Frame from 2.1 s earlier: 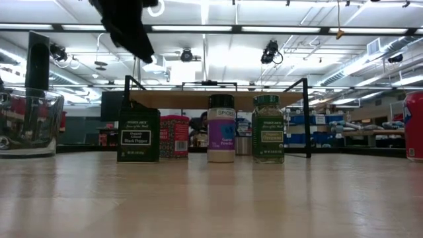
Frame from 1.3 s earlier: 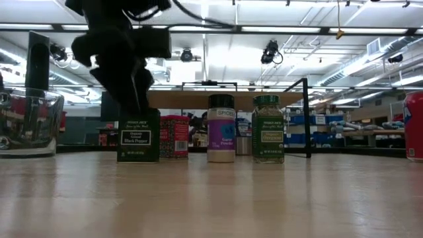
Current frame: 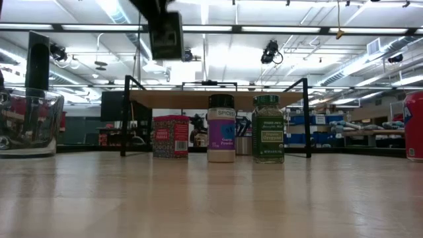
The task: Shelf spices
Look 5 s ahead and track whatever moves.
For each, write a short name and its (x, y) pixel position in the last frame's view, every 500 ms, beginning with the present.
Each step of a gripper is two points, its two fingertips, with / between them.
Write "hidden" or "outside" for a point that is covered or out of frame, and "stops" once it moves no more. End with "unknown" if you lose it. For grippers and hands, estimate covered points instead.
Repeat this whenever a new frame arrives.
dark green black pepper tin: (167, 36) (163, 48) (166, 66) (166, 83) stops
robot's left gripper: (166, 36)/(162, 35) (162, 47)/(160, 45) (165, 72)/(164, 70) (165, 85)/(163, 83) (167, 84)/(165, 80) (174, 33)/(175, 27) outside outside (132, 17)/(133, 9) stops
robot's right gripper: outside outside outside outside outside outside outside (169, 28)/(181, 41) (160, 86)/(177, 92) (166, 107)/(183, 112) (168, 124)/(186, 126)

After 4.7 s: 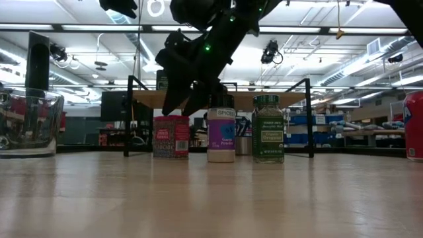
red smoked paprika tin: (171, 137) (172, 138) (164, 137) (157, 117) (160, 70) (195, 47) (204, 62) (206, 71) (208, 81) (209, 85) (209, 86)
robot's left gripper: (135, 17)/(136, 9) (135, 17)/(136, 8) (135, 17)/(136, 9) (135, 17)/(136, 9) (135, 17)/(136, 9) (135, 18)/(136, 9) (135, 18)/(136, 9) (136, 18)/(138, 9) (141, 35)/(142, 27) (146, 39)/(148, 31) (147, 38)/(150, 29)
robot's right gripper: (166, 114)/(184, 116) (165, 128)/(183, 130) (163, 126)/(175, 128) (154, 120)/(167, 123) (162, 46)/(171, 54) (200, 41)/(205, 46) (210, 54)/(210, 57) (217, 61)/(216, 64) (213, 73)/(212, 76) (207, 73)/(208, 76) (204, 52)/(208, 51)

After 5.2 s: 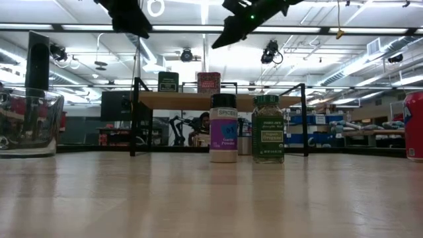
red smoked paprika tin: (209, 86) (208, 86) (206, 86) (204, 86) (202, 86) stops
robot's right gripper: (212, 46)/(214, 46) (221, 74)/(221, 74) (221, 84)/(221, 84) (214, 81)/(214, 81) (218, 78)/(218, 78) (258, 51)/(258, 51) (300, 68)/(300, 68) (308, 82)/(308, 82) (307, 94)/(307, 94) (299, 97)/(299, 97) (298, 96)/(298, 96)

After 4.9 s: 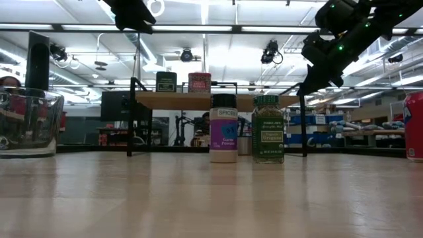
robot's left gripper: (152, 32)/(155, 22) (152, 32)/(154, 22) (152, 32)/(154, 22) (152, 32)/(155, 22) (152, 32)/(155, 22) (152, 32)/(154, 22) (156, 28)/(158, 18) (204, 39)/(198, 24) (219, 69)/(210, 52) (223, 107)/(218, 97) (226, 112)/(223, 103)
robot's right gripper: (298, 96)/(298, 96) (297, 95)/(297, 95) (297, 95)/(297, 95) (300, 96)/(300, 96) (300, 95)/(300, 95) (310, 84)/(310, 84) outside outside outside stops

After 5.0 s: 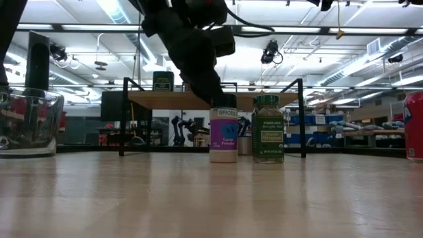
purple-labelled garlic powder bottle: (223, 128) (223, 128) (228, 114) (226, 85) (231, 58) (228, 65) (225, 72) (229, 77) stops
robot's left gripper: (226, 112)/(223, 103) (226, 110)/(225, 104) (226, 108)/(225, 103) (230, 67)/(228, 62) (232, 41)/(230, 39) (227, 51)/(227, 48) (223, 59)/(223, 56) (228, 65)/(228, 62) (228, 64)/(228, 61) (229, 61)/(231, 57) (226, 36)/(228, 32)

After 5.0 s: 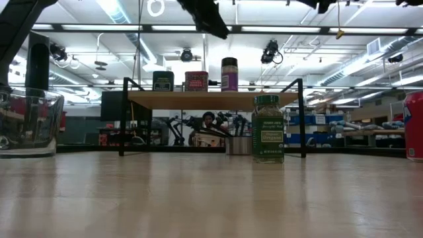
robot's left gripper: (226, 36)/(228, 32) (209, 2)/(209, 2) outside outside (146, 33)/(146, 33) (155, 57)/(155, 57) (155, 58)/(155, 58) (155, 58)/(155, 58) (155, 59)/(155, 59) (155, 58)/(155, 58) (155, 62)/(155, 62)
robot's right gripper: outside (253, 28)/(253, 28) (238, 59)/(238, 59) (226, 71)/(226, 71) (228, 78)/(228, 78) (228, 74)/(228, 74) (227, 76)/(227, 76) (229, 81)/(229, 81) (231, 82)/(231, 82) (224, 73)/(224, 73) (243, 37)/(245, 40)

